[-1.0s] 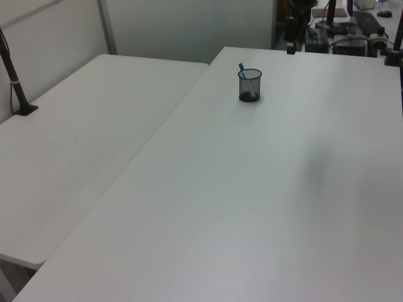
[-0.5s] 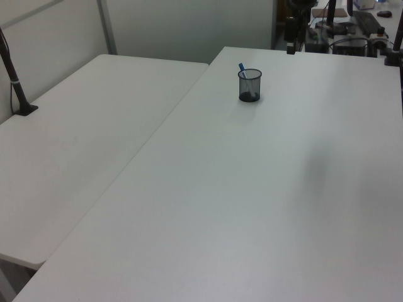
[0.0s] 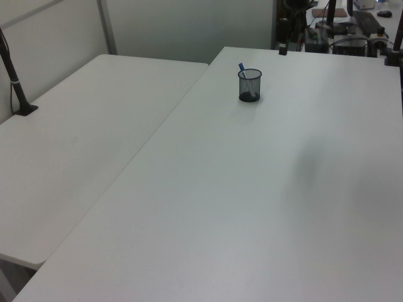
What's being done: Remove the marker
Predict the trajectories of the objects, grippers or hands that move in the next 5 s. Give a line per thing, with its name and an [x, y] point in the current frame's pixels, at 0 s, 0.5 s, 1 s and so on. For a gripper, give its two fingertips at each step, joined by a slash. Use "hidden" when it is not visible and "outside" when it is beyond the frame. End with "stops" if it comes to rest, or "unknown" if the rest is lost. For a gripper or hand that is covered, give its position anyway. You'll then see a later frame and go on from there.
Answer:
blue and white marker: [247, 81] [247, 81] [247, 81] [247, 81] [247, 81] [245, 82] [242, 79] [244, 70] [250, 63] [251, 65] [247, 87]
gripper: [293, 42]/[283, 54] [276, 38]/[262, 48] [264, 45]/[248, 52] [258, 53]/[244, 60] [250, 61]/[237, 66] [239, 69]/[234, 70] [237, 66]/[234, 68] [235, 54]/[232, 56] [238, 48]/[236, 51] [235, 48]/[234, 51] [231, 78]/[230, 81]

